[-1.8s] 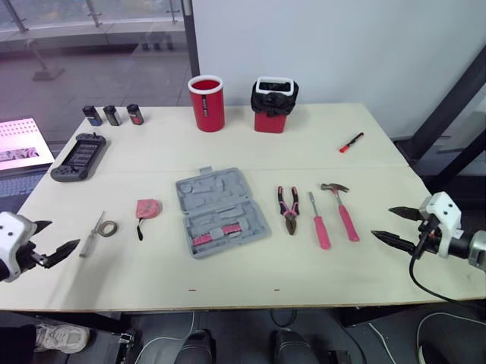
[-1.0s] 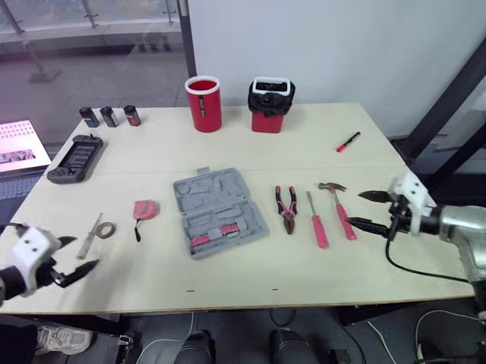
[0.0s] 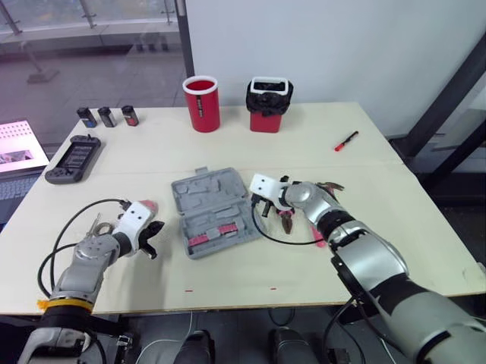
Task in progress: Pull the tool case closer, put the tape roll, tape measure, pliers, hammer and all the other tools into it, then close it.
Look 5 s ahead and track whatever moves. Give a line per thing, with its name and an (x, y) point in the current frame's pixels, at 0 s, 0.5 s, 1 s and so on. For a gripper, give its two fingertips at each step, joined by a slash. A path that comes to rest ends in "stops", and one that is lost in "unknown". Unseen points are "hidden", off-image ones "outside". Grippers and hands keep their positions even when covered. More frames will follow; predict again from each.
gray tool case: (219, 213) (215, 214) (217, 226) (220, 237) (221, 244) (223, 244) (230, 254) (231, 270) (232, 277) stops
left gripper: (162, 222)/(165, 223) (179, 214)/(181, 215) (179, 223)/(181, 225) (179, 233)/(181, 234) (181, 237)/(183, 238) (186, 236)/(188, 237) (192, 244)/(195, 246) (193, 260)/(195, 261) (187, 266)/(190, 268) (146, 256)/(159, 263) (78, 259)/(108, 268)
right gripper: (254, 195)/(251, 199) (245, 203)/(243, 206) (250, 214)/(249, 217) (256, 225)/(255, 228) (258, 232)/(256, 234) (255, 233)/(254, 234) (264, 244)/(262, 246) (268, 258)/(266, 259) (276, 263)/(274, 265) (304, 249)/(301, 255) (377, 233)/(364, 247)

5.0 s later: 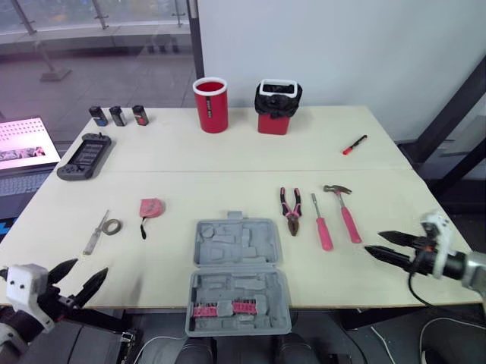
tape roll: (106, 229) (106, 229) (106, 229) (106, 229) (106, 229) (106, 229) (106, 229) (105, 228) (122, 206) (168, 208) (198, 224)
left gripper: (78, 259)/(108, 268) (59, 247)/(89, 255) (84, 231)/(114, 244) (97, 228)/(130, 243) (70, 259)/(111, 261) (74, 226)/(106, 230) (90, 225)/(109, 229) (105, 225)/(113, 228) (126, 202)/(130, 207) (173, 207)/(176, 212) (203, 223)/(205, 229)
right gripper: (377, 233)/(364, 247) (414, 224)/(396, 234) (343, 196)/(334, 214) (281, 174)/(280, 199) (258, 177)/(261, 206) (262, 187)/(262, 216) (267, 183)/(265, 212) (272, 179)/(268, 208) (272, 181)/(267, 210) (277, 189)/(269, 218) (284, 192)/(272, 221)

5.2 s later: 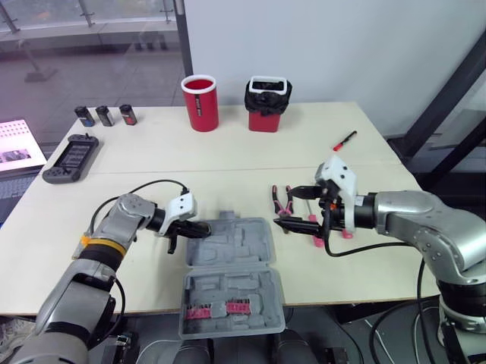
left gripper: (207, 227)/(207, 234) (204, 226)/(205, 239) (194, 211)/(196, 227) (203, 215)/(205, 227) (205, 222)/(207, 234) (145, 213)/(161, 232) (52, 261)/(82, 271) (64, 256)/(100, 260) (105, 235)/(144, 234) (124, 217)/(158, 216) (128, 219)/(153, 219)
right gripper: (286, 192)/(273, 220) (285, 190)/(272, 218) (283, 190)/(271, 218) (284, 188)/(271, 215) (286, 187)/(274, 215) (345, 214)/(329, 233) (392, 246)/(370, 257) (355, 232)/(337, 248) (300, 207)/(288, 231) (261, 188)/(255, 216) (262, 184)/(257, 214)

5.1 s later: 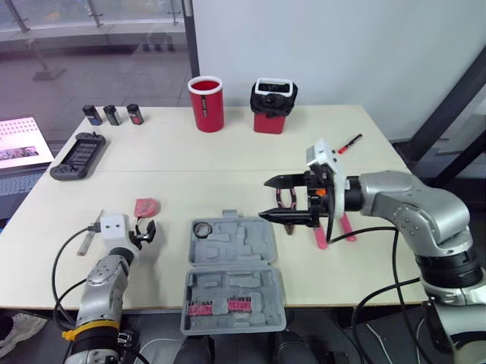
pink tape measure: (147, 209) (147, 209) (147, 241) (144, 263) (141, 278) (140, 279) (137, 281) (138, 280) (141, 269) (143, 273) (145, 278)
left gripper: (129, 220)/(153, 220) (139, 218)/(142, 218) (143, 258)/(146, 258) (139, 282)/(142, 283) (129, 296)/(136, 302) (111, 284)/(131, 312) (124, 274)/(130, 310) (138, 262)/(140, 297) (140, 253)/(141, 287) (136, 263)/(137, 296) (136, 267)/(132, 300)
right gripper: (264, 184)/(258, 215) (262, 180)/(256, 211) (256, 190)/(251, 220) (252, 192)/(248, 221) (249, 193)/(246, 222) (254, 198)/(252, 227) (257, 199)/(255, 230) (260, 197)/(257, 227) (260, 195)/(256, 226) stops

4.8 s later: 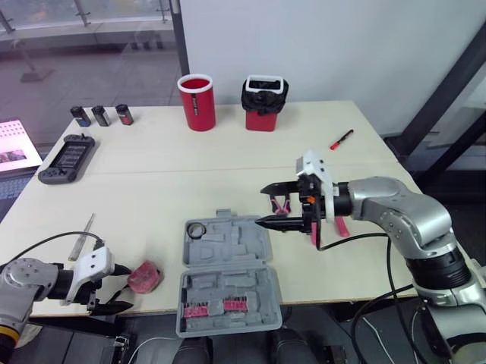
pink tape measure: (145, 278) (145, 278) (146, 276) (152, 267) (148, 259) (142, 251) (140, 251) (138, 257) stops
left gripper: (132, 272)/(134, 305) (141, 260)/(130, 293) (151, 251)/(130, 282) (161, 259)/(146, 275) (155, 254)/(145, 266) (145, 246)/(141, 257) (141, 235)/(137, 263) (124, 241)/(127, 277) (132, 240)/(137, 273) (135, 248)/(141, 276) (135, 250)/(144, 274)
right gripper: (260, 191)/(254, 221) (261, 196)/(256, 227) (264, 199)/(257, 231) (270, 199)/(261, 230) (266, 198)/(258, 229) (259, 197)/(254, 229) (257, 198)/(252, 229) (254, 199)/(250, 230) (251, 199)/(249, 231) (259, 199)/(255, 230) (259, 199)/(255, 231)

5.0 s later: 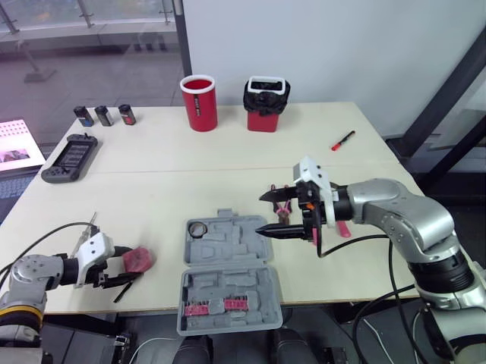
pink tape measure: (138, 260) (188, 235) (219, 239) (228, 243) (267, 250) (297, 260) (301, 265) (303, 262) (303, 262) (297, 252) (286, 237)
left gripper: (135, 250)/(144, 274) (190, 221)/(189, 252) (221, 224)/(218, 256) (229, 227)/(228, 259) (204, 235)/(210, 271) (185, 248)/(196, 290) (185, 259)/(197, 301) (182, 252)/(194, 290) (182, 248)/(194, 284) (177, 251)/(190, 286) (168, 256)/(183, 290)
right gripper: (259, 199)/(255, 231) (257, 225)/(250, 242) (237, 234)/(234, 241) (238, 241)/(233, 237) (277, 247)/(272, 243) (305, 256)/(302, 253) (309, 262)/(305, 258) (323, 233)/(315, 240) (316, 232)/(313, 257) (299, 235)/(301, 266) (286, 221)/(287, 250)

